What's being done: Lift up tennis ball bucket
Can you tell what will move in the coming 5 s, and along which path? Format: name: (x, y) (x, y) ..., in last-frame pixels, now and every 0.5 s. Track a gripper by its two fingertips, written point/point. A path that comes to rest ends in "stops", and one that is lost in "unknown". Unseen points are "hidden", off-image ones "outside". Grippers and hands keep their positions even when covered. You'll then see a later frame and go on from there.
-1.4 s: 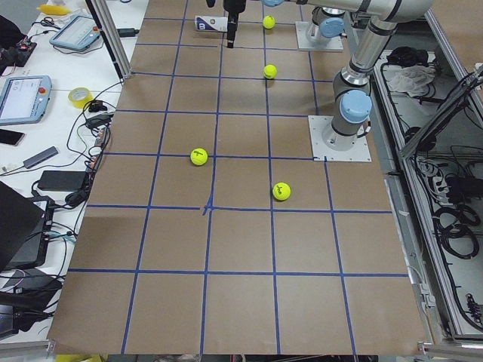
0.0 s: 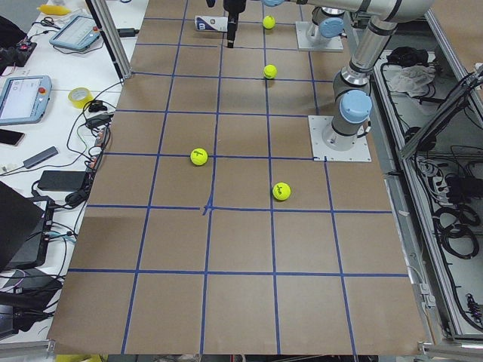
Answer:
robot's right gripper: outside outside outside (196, 8)/outside (200, 19)/(205, 10) (201, 25)/(206, 16) (199, 27)/(204, 18) (199, 28)/(203, 20) (198, 27)/(200, 20) (197, 27)/(196, 20) (200, 33)/(195, 25)

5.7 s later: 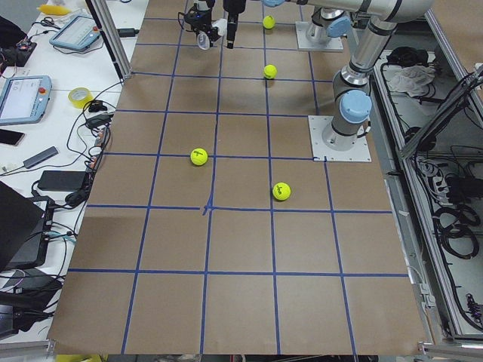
clear tennis ball can with white label: (211, 34) (212, 46) (213, 58) (215, 67) (219, 72) (222, 75) stops
robot's left gripper: (230, 49)/(232, 35) (230, 49)/(232, 35) (230, 49)/(231, 35) (230, 49)/(231, 35) (230, 49)/(231, 35) (230, 49)/(231, 35) (231, 49)/(232, 35) (232, 51)/(233, 36) (228, 63)/(229, 46) (225, 78)/(225, 60) (224, 88)/(222, 70)
robot's right gripper: (211, 47)/(200, 42) (216, 63)/(202, 59) (218, 72)/(204, 70) (222, 78)/(208, 76) (226, 84)/(212, 82) (231, 87)/(214, 86) (230, 85)/(213, 84) (221, 68)/(205, 65) (218, 30)/(205, 24) (226, 4)/outside outside

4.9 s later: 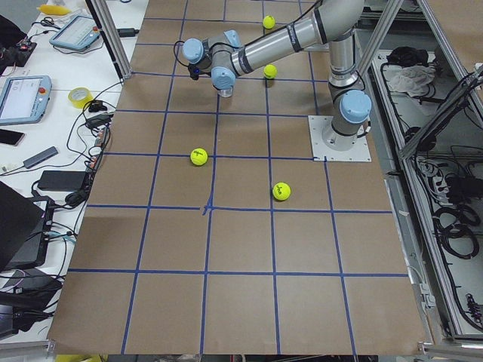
clear tennis ball can with white label: (224, 78) hidden hidden hidden (199, 60) (194, 67) (189, 73) (188, 77) (189, 79) stops
robot's left gripper: (224, 85)/(222, 67) (225, 90)/(223, 72) (225, 88)/(224, 74) (216, 75)/(216, 73) (197, 59)/(197, 58) (183, 63)/(184, 62) (187, 63)/(187, 63) (189, 67)/(189, 66) (189, 68)/(190, 65) (188, 60)/(194, 49) (203, 44)/(210, 32)

